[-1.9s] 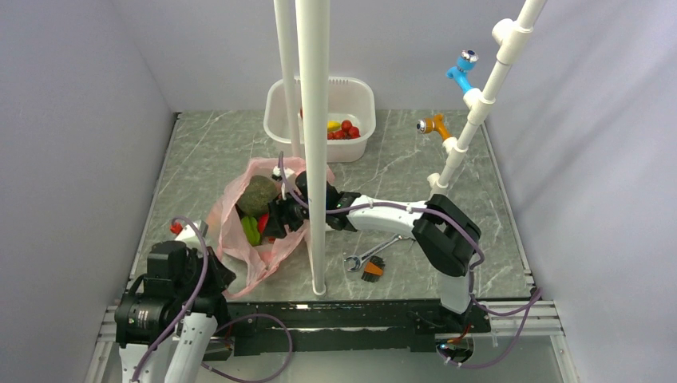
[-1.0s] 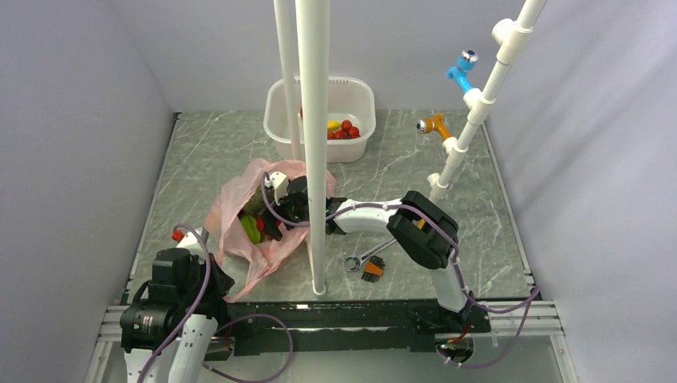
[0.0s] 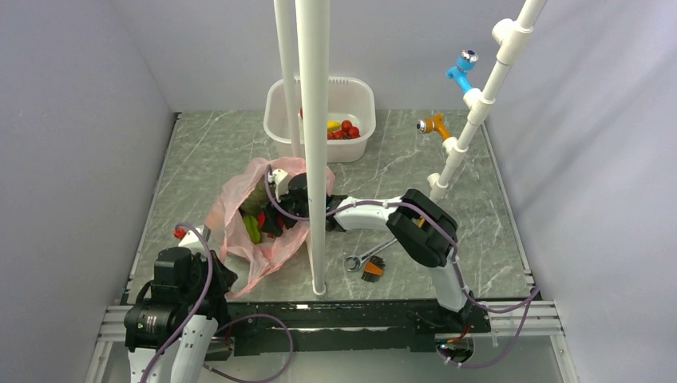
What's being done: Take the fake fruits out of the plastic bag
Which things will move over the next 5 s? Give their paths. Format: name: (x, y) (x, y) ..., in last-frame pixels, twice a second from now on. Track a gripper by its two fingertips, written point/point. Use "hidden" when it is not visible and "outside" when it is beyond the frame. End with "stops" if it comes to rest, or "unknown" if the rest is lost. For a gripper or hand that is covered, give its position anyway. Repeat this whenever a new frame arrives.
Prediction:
pink plastic bag: (264, 218) (265, 217) (270, 214) (276, 210) stops
red fake pomegranate: (270, 222) (281, 207) (303, 184) (296, 187) (285, 197) (310, 127) (323, 103) (323, 116) (325, 122) (328, 123) (334, 122)
green fake starfruit: (252, 229) (253, 228) (263, 232) (276, 234) (282, 235) stops
dark green fake melon: (257, 196) (259, 197) (270, 204) (277, 210) stops
robot's right gripper: (263, 228)/(276, 213) (270, 214)/(281, 202) (294, 191)/(305, 179) (298, 181)/(307, 170) (264, 226)/(267, 217) (307, 133)/(321, 120) (318, 87)/(342, 81) (333, 114)/(353, 111) (328, 125)/(347, 121) (323, 127)/(348, 122) (335, 113)/(364, 110)

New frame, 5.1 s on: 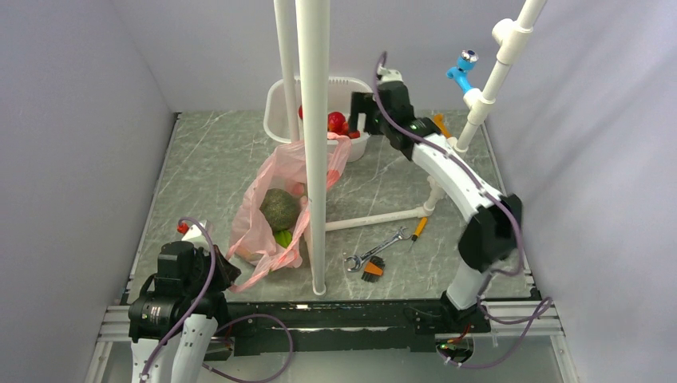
pink plastic bag: (279, 210) (279, 210) (279, 210) (279, 215) (280, 227) (281, 225) (282, 222) (282, 221) (281, 219) (280, 215) (278, 214)
robot's right gripper: (351, 122)/(381, 122) (355, 215)/(372, 210) (300, 210)/(305, 202) (296, 231)/(299, 227) (310, 247)/(312, 245) (292, 230)/(301, 219) (271, 223)/(290, 205) (292, 214)/(300, 205) (292, 216)/(300, 204) (268, 227)/(280, 206) (285, 224)/(297, 203)

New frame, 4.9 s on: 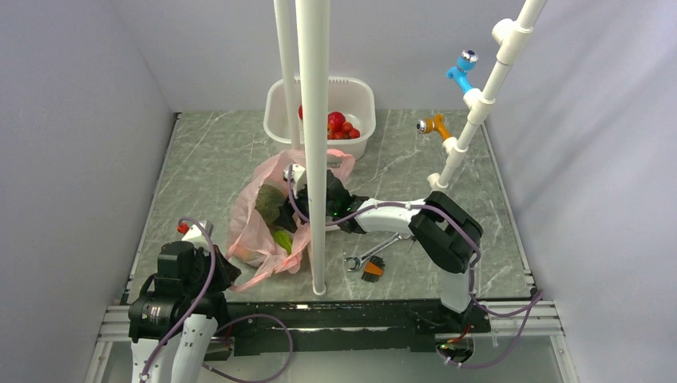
green fake starfruit: (282, 240) (282, 236) (281, 233) (279, 230) (279, 229) (280, 231) (283, 234) (284, 235) (283, 234) (280, 228) (277, 222)
robot's left gripper: (239, 270)/(239, 270) (239, 270)/(239, 270) (239, 270)/(239, 270) (239, 270)/(239, 270) (240, 270)/(240, 270) (242, 270)/(242, 270) (252, 274)/(252, 274) stops
robot's right gripper: (274, 222)/(286, 204) (292, 224)/(302, 198) (285, 218)/(290, 189) (279, 205)/(283, 181) (285, 196)/(285, 194) (284, 197)/(286, 191) (294, 232)/(297, 222) (292, 232)/(300, 217) (283, 210)/(286, 186) (288, 208)/(286, 184) (284, 193)/(286, 180)

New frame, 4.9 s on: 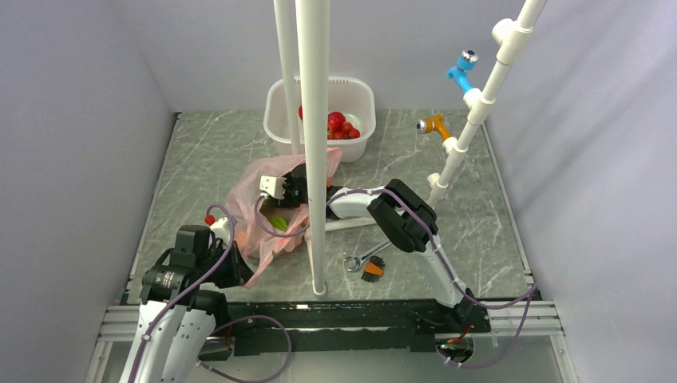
pink plastic bag: (273, 210) (274, 210) (275, 209) (271, 208) (270, 206) (271, 206) (278, 222) (278, 220) stops
green fake starfruit: (277, 222) (278, 223) (278, 223) (272, 228) (270, 230) (272, 231) (279, 239) stops
dark green fake melon: (267, 194) (267, 194) (267, 195) (263, 195) (261, 196) (272, 200) (275, 208) (272, 207) (268, 202) stops
robot's left gripper: (255, 276)/(255, 276) (256, 276)/(256, 276) (256, 276)/(256, 276) (246, 264)/(246, 264) (245, 257)/(245, 257) (243, 262)/(243, 262) (243, 272)/(243, 272) (246, 277)/(246, 277) (246, 279)/(246, 279) (246, 278)/(246, 278) (232, 265)/(232, 265)
robot's right gripper: (283, 195)/(285, 178) (280, 189)/(281, 187) (272, 178)/(274, 173) (258, 204)/(265, 179) (238, 195)/(247, 167) (260, 202)/(268, 180) (289, 219)/(298, 201) (295, 227)/(305, 205) (250, 211)/(263, 184) (243, 206)/(253, 178) (292, 240)/(303, 214)

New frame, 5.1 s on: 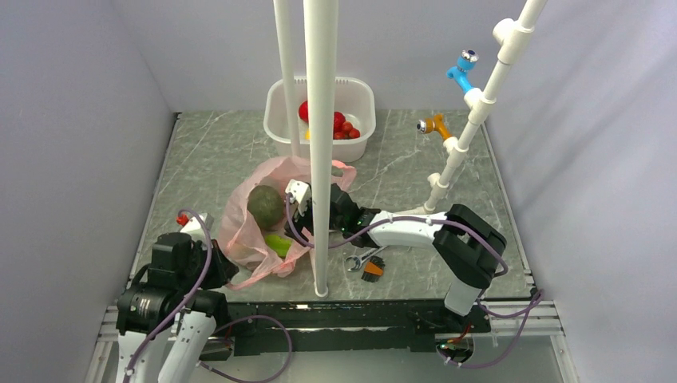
green fake starfruit: (278, 244) (277, 243) (278, 243) (269, 243) (270, 241) (273, 247) (274, 249) (293, 224) (291, 220) (295, 200) (335, 147)
robot's left gripper: (237, 268)/(237, 268) (238, 274)/(238, 274) (242, 273)/(242, 273) (240, 251)/(240, 251) (247, 262)/(247, 262) (246, 264)/(246, 264) (239, 274)/(239, 274) (233, 285)/(233, 285) (241, 287)/(241, 287) (246, 277)/(246, 277) (249, 274)/(249, 274)
robot's right gripper: (285, 234)/(297, 208) (256, 212)/(274, 191) (276, 216)/(294, 203) (269, 237)/(277, 223) (251, 256)/(256, 236) (252, 264)/(259, 240) (259, 250)/(262, 242) (269, 216)/(274, 210) (266, 214)/(270, 210) (267, 188)/(270, 186) (314, 120)/(320, 117)

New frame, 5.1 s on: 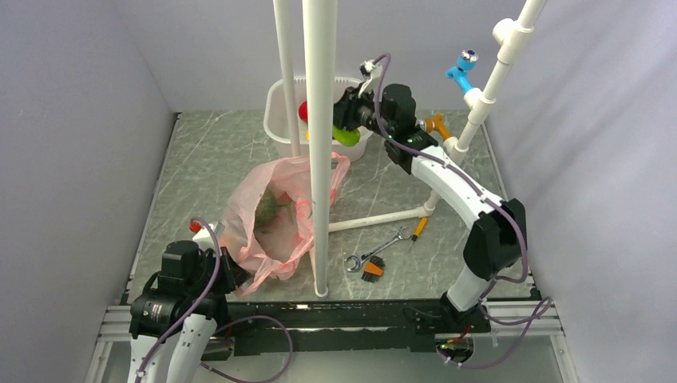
green fake starfruit: (345, 134) (341, 121) (340, 128) (337, 130) stops
robot's left gripper: (249, 274)/(249, 274) (250, 272)/(250, 272) (250, 272)/(250, 272) (250, 272)/(250, 272) (250, 272)/(250, 272) (250, 272)/(250, 272) (246, 261)/(246, 261) (252, 256)/(252, 256) (256, 257)/(256, 257) (251, 253)/(251, 253) (257, 252)/(257, 252)
robot's right gripper: (322, 111)/(328, 108) (327, 100)/(334, 98) (329, 116)/(335, 114) (328, 125)/(344, 121) (341, 146)/(361, 141) (336, 202)/(353, 188) (279, 227)/(288, 212) (252, 244)/(258, 228) (238, 253)/(244, 233) (233, 251)/(239, 232) (228, 254)/(235, 231)

